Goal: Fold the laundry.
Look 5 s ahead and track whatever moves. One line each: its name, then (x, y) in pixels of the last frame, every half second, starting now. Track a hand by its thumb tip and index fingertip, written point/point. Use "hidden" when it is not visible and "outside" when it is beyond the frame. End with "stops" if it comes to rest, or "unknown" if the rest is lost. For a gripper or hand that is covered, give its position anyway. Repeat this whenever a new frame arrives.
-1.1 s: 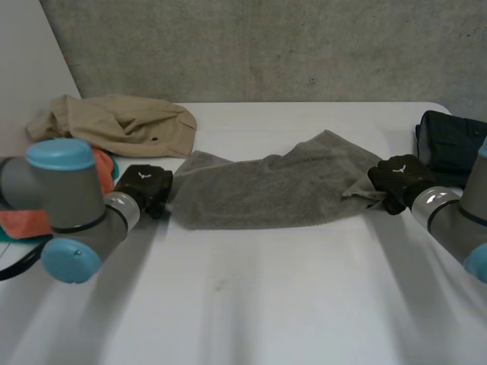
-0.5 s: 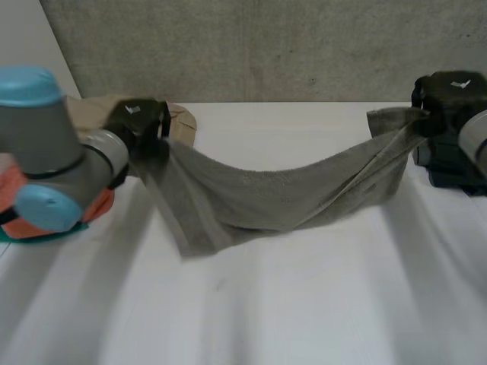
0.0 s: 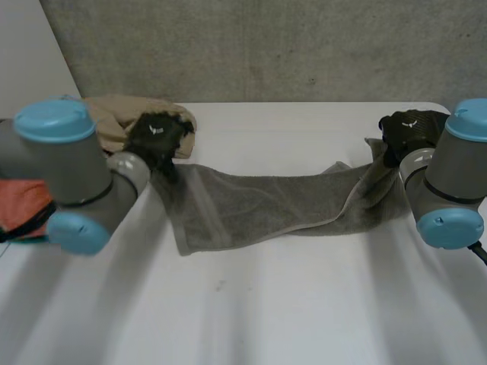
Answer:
grey towel: (279, 203) (281, 181) (284, 158) (289, 155) (295, 165) (301, 175) (304, 180) (307, 180) (307, 180) (304, 181) (299, 196)
left robot hand: (174, 177)/(177, 163) (158, 144)/(162, 130) (143, 110)/(147, 97) (142, 114)/(146, 102) (151, 144)/(154, 132) (159, 173)/(163, 161) (160, 183)/(163, 172) (155, 181)/(158, 169) (152, 180)/(156, 168) (147, 190)/(152, 177) (137, 229)/(144, 216)
right robot hand: (388, 161)/(384, 146) (425, 138)/(421, 123) (461, 116)/(457, 99) (466, 126)/(457, 103) (450, 159)/(432, 125) (434, 191)/(407, 146) (434, 213)/(406, 167) (445, 227)/(421, 187) (429, 243)/(412, 208) (430, 230)/(421, 203) (461, 245)/(450, 224)

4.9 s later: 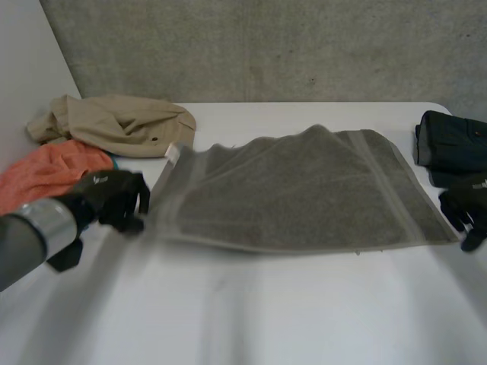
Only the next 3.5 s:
grey towel: (299, 194) (297, 202) (294, 197) (290, 195) (292, 148) (298, 70) (275, 135) (288, 234)
left robot hand: (138, 227)/(144, 214) (135, 236)/(142, 225) (135, 212)/(141, 201) (135, 222)/(141, 211) (126, 148)/(134, 140) (113, 3)/(120, 0) (135, 137)/(136, 125) (116, 283)/(126, 271)
right robot hand: (466, 246)/(460, 230) (441, 240)/(410, 199) (428, 234)/(408, 205) (450, 213)/(441, 195) outside outside (418, 138)/(412, 127) (472, 268)/(450, 253)

